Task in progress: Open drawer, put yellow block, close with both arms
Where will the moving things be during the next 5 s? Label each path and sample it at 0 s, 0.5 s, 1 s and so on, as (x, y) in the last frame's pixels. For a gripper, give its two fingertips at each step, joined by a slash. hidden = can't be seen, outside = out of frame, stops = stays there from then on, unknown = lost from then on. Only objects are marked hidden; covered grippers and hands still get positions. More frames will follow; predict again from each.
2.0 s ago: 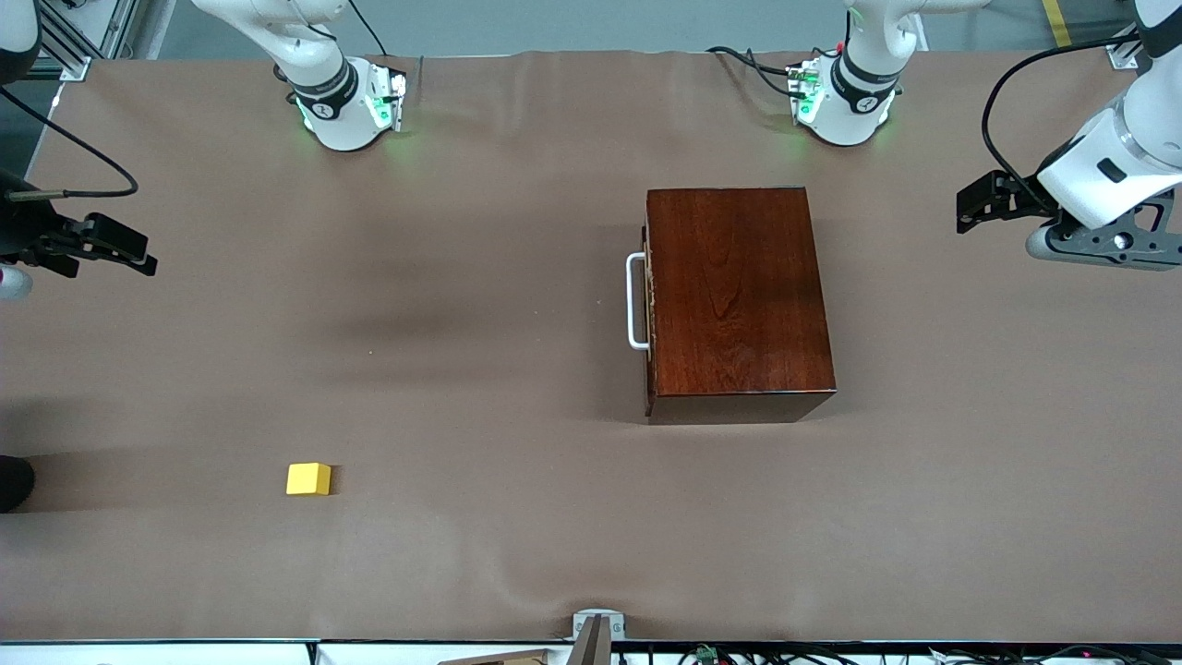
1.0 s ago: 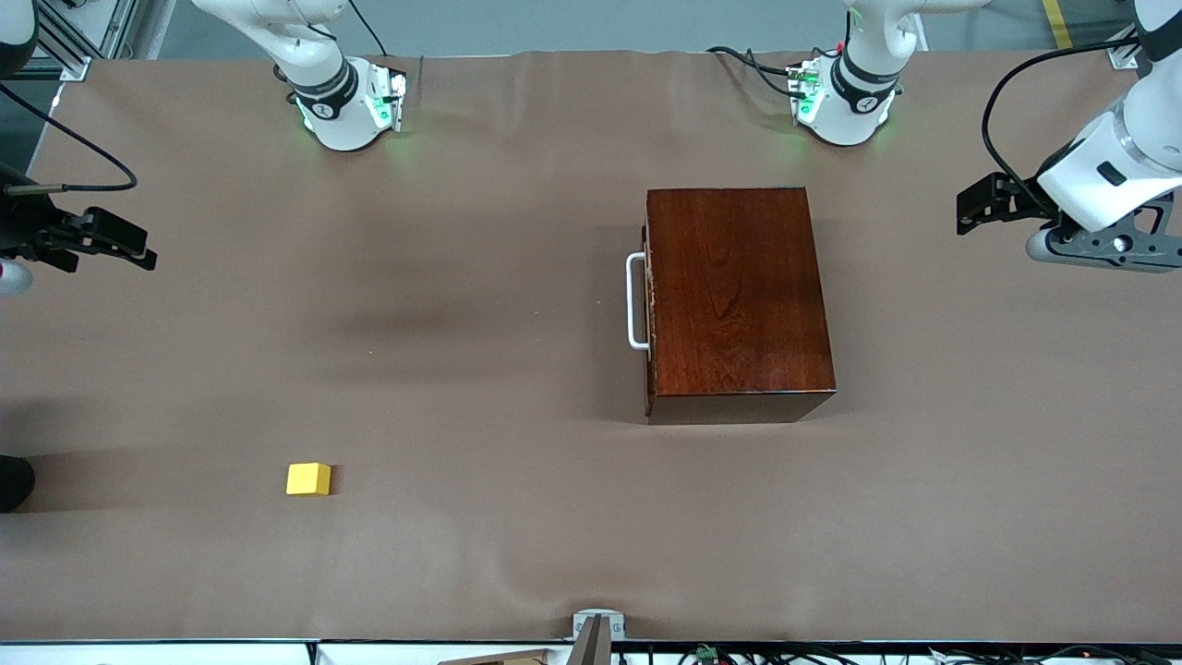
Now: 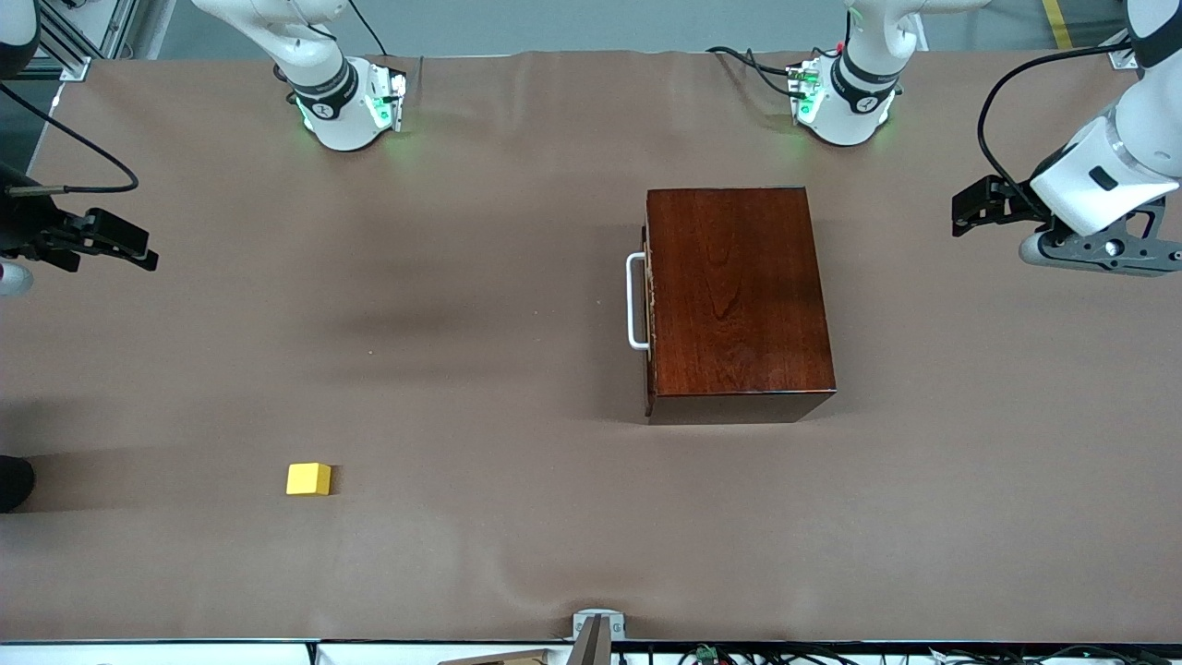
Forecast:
robot's left gripper: (957, 231)/(1033, 239) (881, 249)/(954, 252) (788, 251)/(858, 246) (712, 247)/(777, 238) (633, 260)/(692, 248) (584, 293)/(637, 281) (578, 295)/(629, 284) (593, 297)/(642, 286) (582, 306)/(630, 292) (573, 309)/(621, 294) (566, 314)/(616, 302)

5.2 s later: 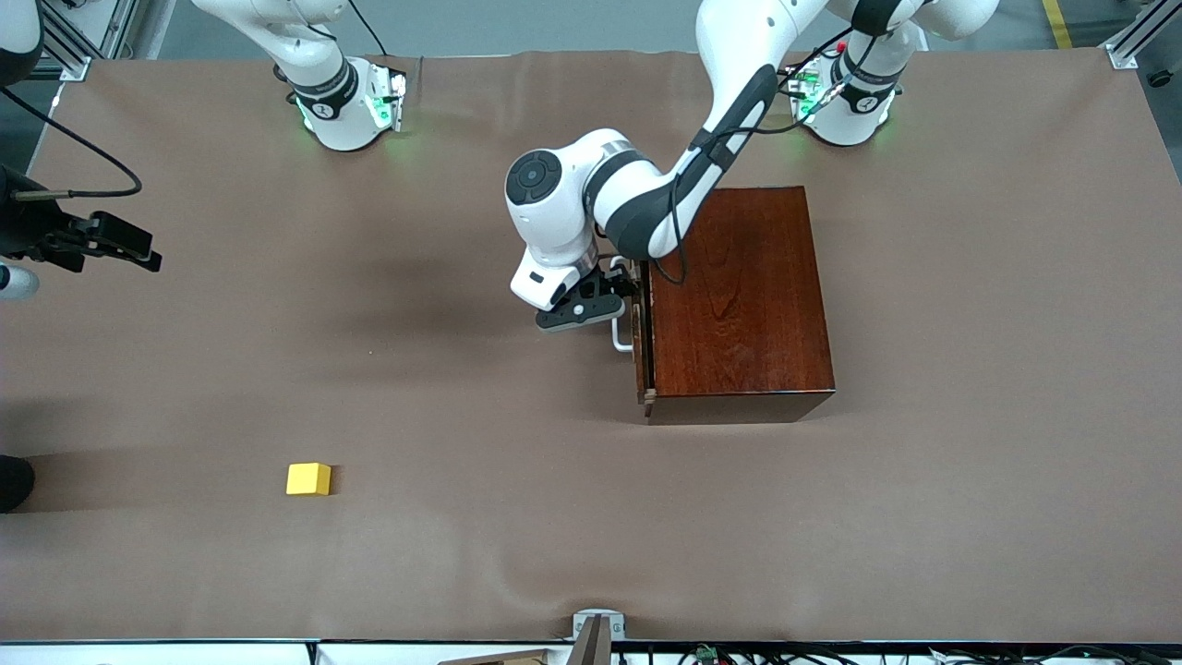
wooden drawer with white handle: (709, 303) (698, 305) (676, 305) (646, 305) stops
robot's left gripper: (566, 317)/(616, 305) (552, 323)/(603, 312) (534, 323)/(585, 313) (482, 308)/(535, 306) (469, 306)/(523, 305) (474, 331)/(532, 323) (566, 379)/(621, 355) (731, 422)/(781, 385) (895, 425)/(952, 395) (963, 350)/(1035, 344) (976, 294)/(1052, 293)
robot's right gripper: (85, 265)/(156, 264) (86, 265)/(156, 264) (86, 265)/(157, 264) (86, 265)/(157, 264) (86, 265)/(157, 264) (118, 286)/(191, 283) (181, 377)/(252, 369) (231, 452)/(290, 450) (244, 464)/(298, 465) (270, 473)/(320, 475) (290, 479)/(325, 480)

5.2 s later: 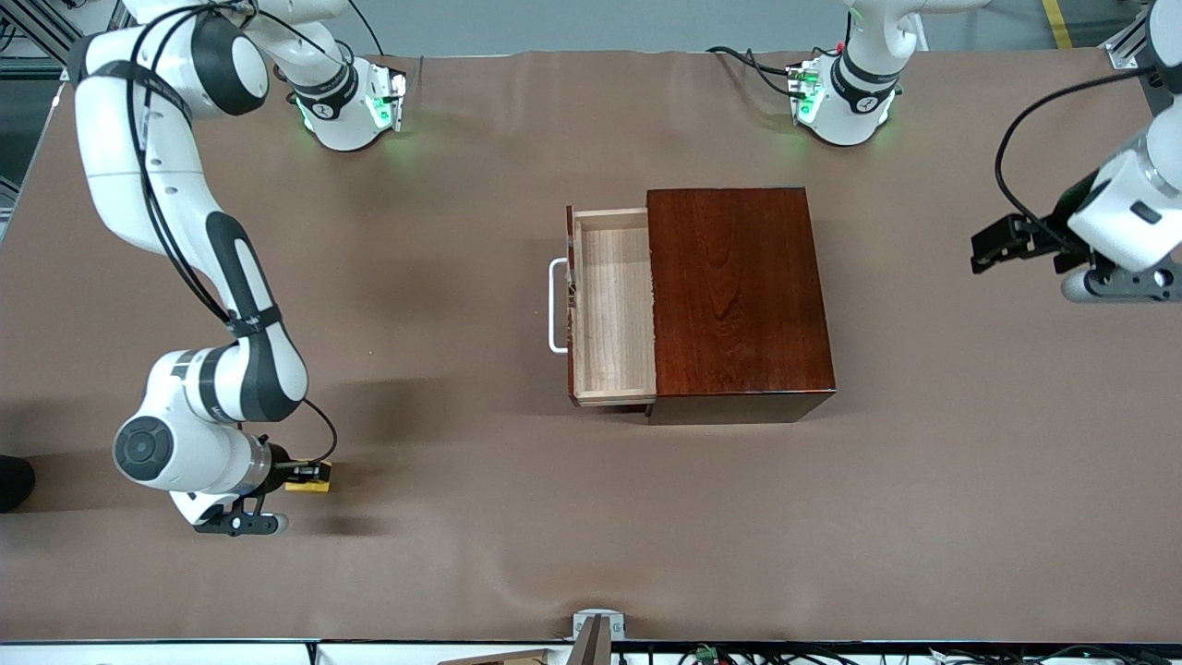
yellow block: (308, 478) (409, 404) (509, 329) (557, 331) (596, 348) (610, 357) stops
robot's left gripper: (977, 269)/(1054, 268) (975, 258)/(1050, 257) (977, 259)/(1053, 259) (978, 261)/(1057, 263) (968, 284)/(1044, 286) (972, 285)/(1048, 287) (976, 285)/(1054, 287) (958, 305)/(1032, 300) (776, 261)/(843, 242) (616, 227)/(670, 197) (534, 238)/(571, 197)
robot's right gripper: (293, 475)/(322, 476) (260, 398)/(296, 398) (472, 317)/(510, 319) (573, 325)/(608, 322) (588, 357)/(621, 351) (592, 362)/(628, 356) (575, 344)/(631, 334) (447, 317)/(510, 314) (193, 327)/(262, 327) (101, 322)/(167, 321) (77, 290)/(147, 290)

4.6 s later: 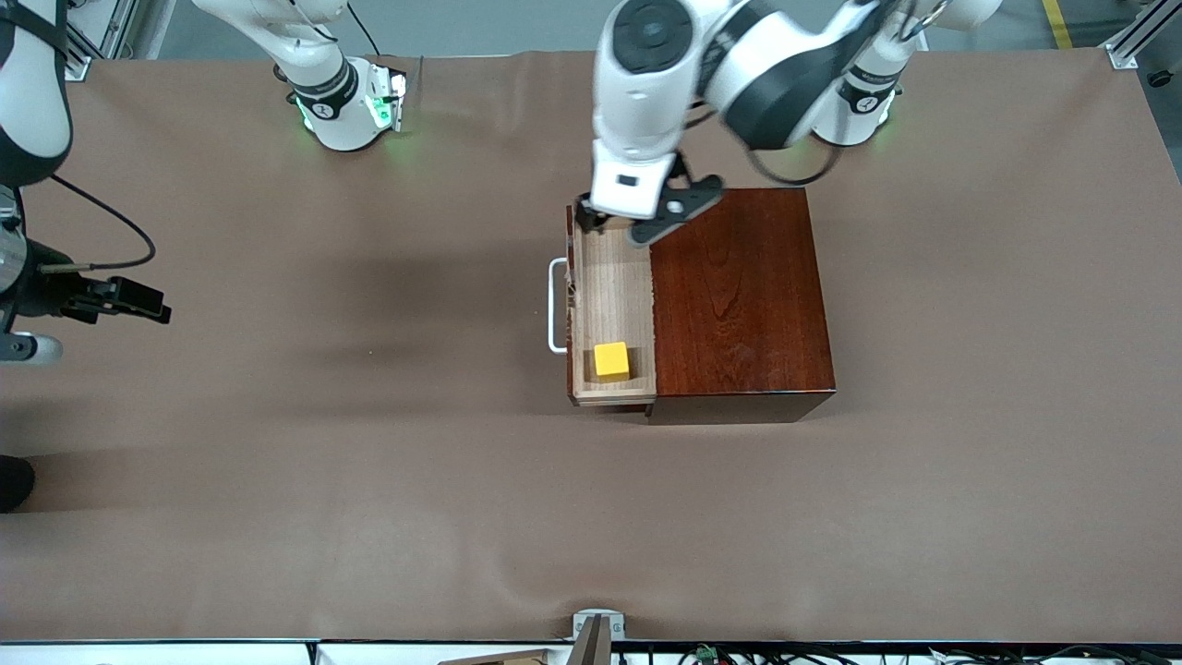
wooden drawer with white handle: (646, 305) (646, 305) (646, 305) (646, 305) (646, 305) (649, 305) (671, 305) (694, 304) (717, 303) stops
yellow block: (611, 360) (611, 360) (611, 360) (611, 360) (611, 360) (614, 360) (634, 359) (650, 358) hidden hidden hidden
robot's left gripper: (596, 228)/(647, 196) (531, 242)/(563, 199) (542, 284)/(545, 236) (562, 311)/(557, 263) (557, 321)/(557, 274) (556, 325)/(558, 278) (582, 328)/(581, 278) (611, 324)/(609, 274) (639, 324)/(639, 274) (645, 321)/(645, 272) (650, 310)/(646, 260)
robot's right gripper: (97, 315)/(164, 315) (72, 287)/(142, 287) stops

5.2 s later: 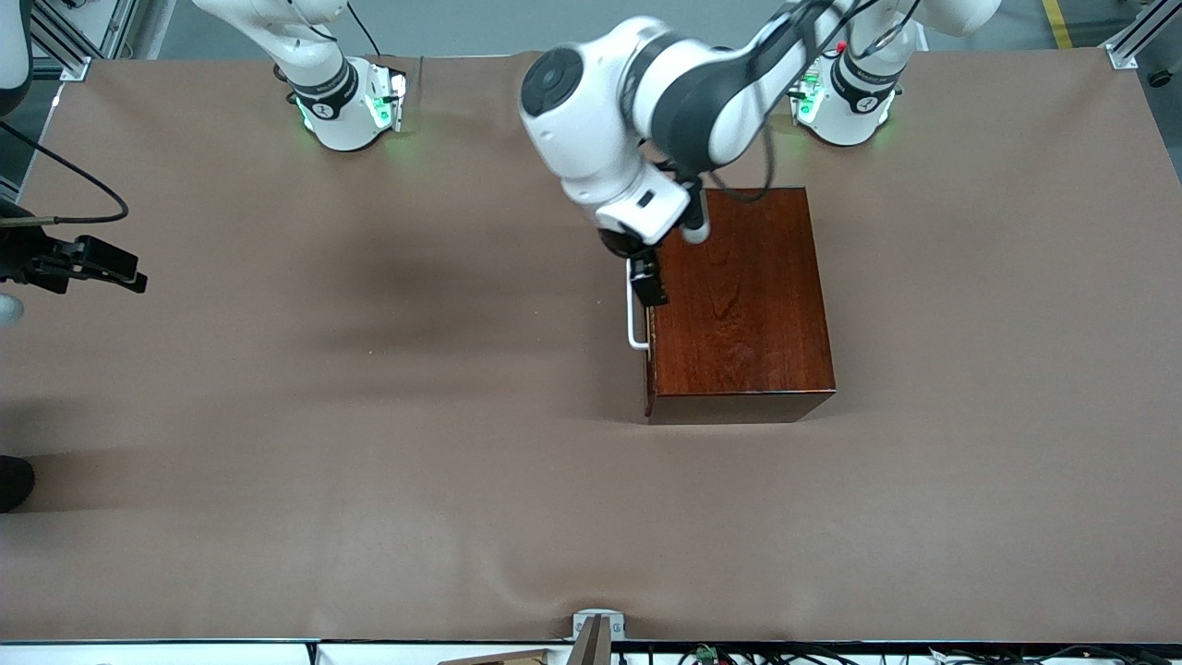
robot's left gripper: (661, 302)/(655, 250) (799, 364)/(785, 300) (928, 379)/(931, 309) (1001, 324)/(1031, 267) (1032, 292)/(1089, 256) (1035, 252)/(1110, 240) (1034, 234)/(1119, 235) (1026, 228)/(1107, 233) (1005, 230)/(1085, 232) stops

